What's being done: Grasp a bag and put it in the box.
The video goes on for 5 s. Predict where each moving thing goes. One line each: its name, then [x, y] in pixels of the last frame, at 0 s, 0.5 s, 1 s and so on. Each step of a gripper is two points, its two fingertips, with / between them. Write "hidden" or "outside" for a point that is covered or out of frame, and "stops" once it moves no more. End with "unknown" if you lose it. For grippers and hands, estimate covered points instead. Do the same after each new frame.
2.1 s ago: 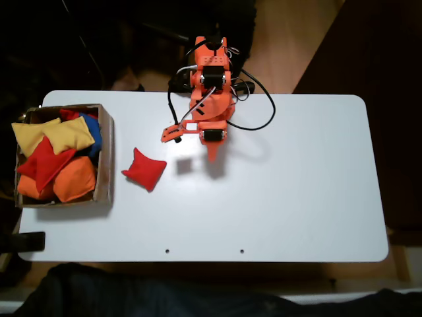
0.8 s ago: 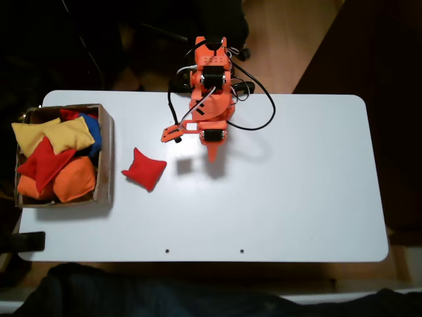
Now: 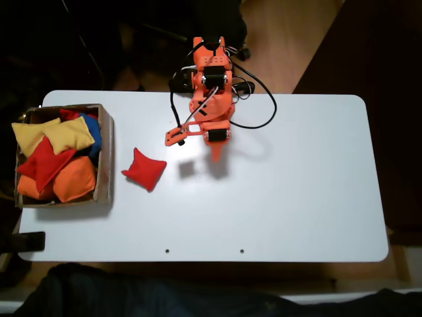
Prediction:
gripper: [215, 160]/[215, 160] [214, 163]/[214, 163] [205, 172]/[205, 172] [183, 180]/[183, 180] [158, 183]/[158, 183] [147, 177]/[147, 177] [147, 174]/[147, 174] [147, 173]/[149, 177] [141, 168]/[151, 181] [135, 165]/[155, 183] [123, 170]/[151, 185]

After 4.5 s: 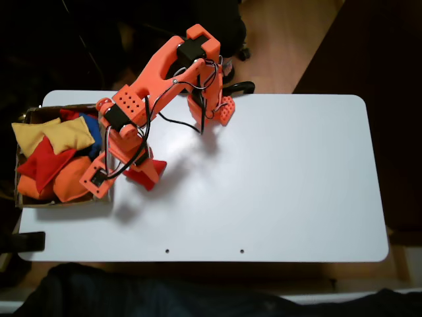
red bean bag: [145, 170] [145, 170] [145, 170] [145, 170] [145, 170] [145, 170] [145, 170] [142, 170] [132, 170] [130, 170] [137, 175]
gripper: [135, 165]/[155, 183] [123, 170]/[151, 185] [126, 168]/[158, 182] [127, 166]/[158, 178] [127, 166]/[158, 179] [128, 166]/[158, 180] [129, 167]/[158, 182] [129, 168]/[156, 182] [126, 170]/[136, 176] [128, 173]/[135, 177] [135, 180]/[141, 185]

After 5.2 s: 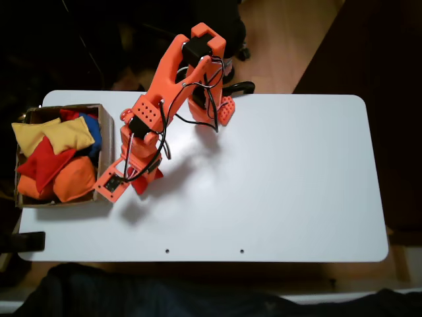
red bean bag: [142, 174] [145, 172] [144, 166] [118, 159] [92, 152] [65, 145] [58, 141] [50, 137] [43, 133] [44, 137] [44, 140]
gripper: [141, 177]/[147, 182] [144, 175]/[150, 180] [144, 167]/[150, 174] [138, 156]/[144, 163] [110, 156]/[113, 165] [60, 149]/[56, 157] [15, 133]/[7, 140] [17, 131]/[10, 137] [41, 137]/[35, 143] [47, 133]/[28, 148] [40, 133]/[11, 150]

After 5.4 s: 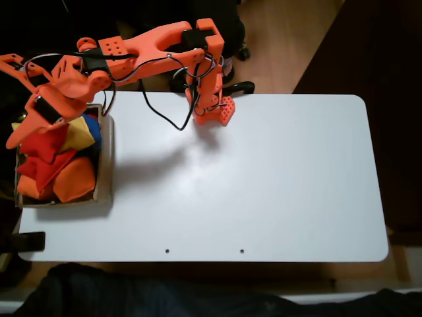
gripper: [37, 135]/[5, 149] [48, 137]/[16, 146] [91, 146]/[70, 153] [137, 161]/[123, 166] [175, 174]/[171, 179] [198, 176]/[198, 179] [211, 175]/[211, 176] [216, 171]/[216, 171] [217, 162]/[217, 163] stops

